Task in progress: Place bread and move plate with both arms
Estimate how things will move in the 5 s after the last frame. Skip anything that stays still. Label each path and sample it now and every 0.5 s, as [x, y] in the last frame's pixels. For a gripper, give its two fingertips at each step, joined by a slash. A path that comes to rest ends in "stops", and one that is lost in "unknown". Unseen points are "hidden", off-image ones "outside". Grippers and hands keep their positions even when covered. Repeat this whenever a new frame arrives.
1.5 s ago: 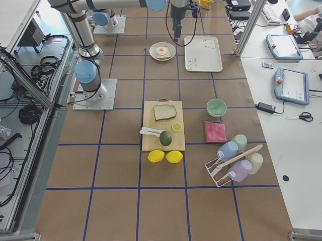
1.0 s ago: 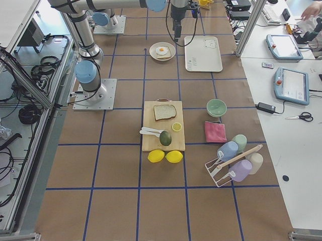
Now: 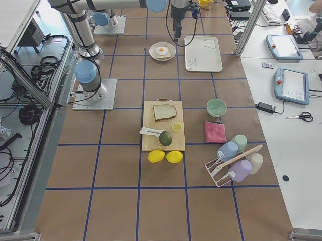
right gripper (near arm): [176, 41]/[176, 39] [176, 41]/[176, 39] [176, 42]/[176, 40] [176, 43]/[176, 41] [177, 56]/[177, 53] [176, 70]/[176, 67] [173, 83]/[172, 81] [170, 96]/[169, 94] [167, 107]/[165, 105] stops

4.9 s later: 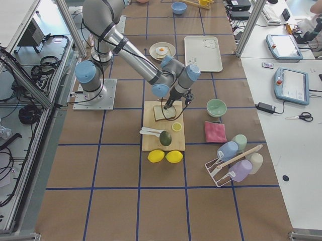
bread slice: [165, 112] [166, 109] [166, 106] [167, 100] [166, 87] [163, 67] [160, 49] stops
right gripper (near arm): [167, 109]/[165, 107] [168, 104]/[166, 103] [169, 99]/[167, 98] [169, 92]/[168, 91] [169, 79]/[168, 78] [166, 59]/[165, 58] [163, 41]/[162, 40] [163, 41]/[162, 40] [163, 41]/[162, 40] [165, 41]/[163, 39] [167, 40]/[166, 38]

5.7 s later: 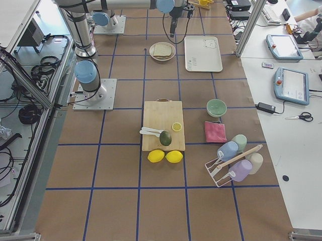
bread slice: [163, 50] [163, 50] [163, 50] [163, 50] [163, 50] [163, 50] [164, 49] [168, 47] [175, 43] [188, 37] [194, 41]
round white plate with egg toast: [163, 51] [163, 51] [163, 51] [163, 51] [163, 51] [163, 51] [164, 50] [167, 48] [175, 44] [187, 39] [193, 43]
right gripper (near arm): [172, 37]/[172, 35] [173, 39]/[172, 37] [173, 42]/[173, 40] [174, 43]/[174, 41] [173, 43]/[173, 41] [173, 43]/[173, 41] [174, 43]/[174, 41] [175, 42]/[175, 40] stops
left gripper (far arm): outside outside outside [169, 34]/[169, 31] [166, 37]/[166, 35] [163, 41]/[163, 39] [162, 43]/[162, 41] [165, 40]/[165, 39] [172, 37]/[172, 35] [182, 32]/[182, 31] [188, 36]/[188, 34]

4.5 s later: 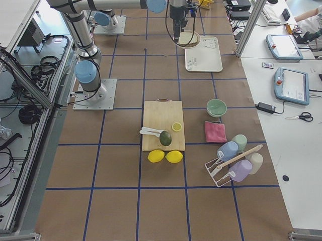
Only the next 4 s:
bread slice: [188, 37] [193, 41] [199, 45] [203, 48] stops
round white plate with egg toast: [187, 39] [192, 42] [198, 46] [203, 49] stops
left gripper (far arm): [182, 32]/[182, 31] [188, 35]/[188, 34] [193, 39]/[193, 37] [197, 40]/[197, 38] [195, 32]/[195, 30] [193, 24]/[193, 21] outside outside outside

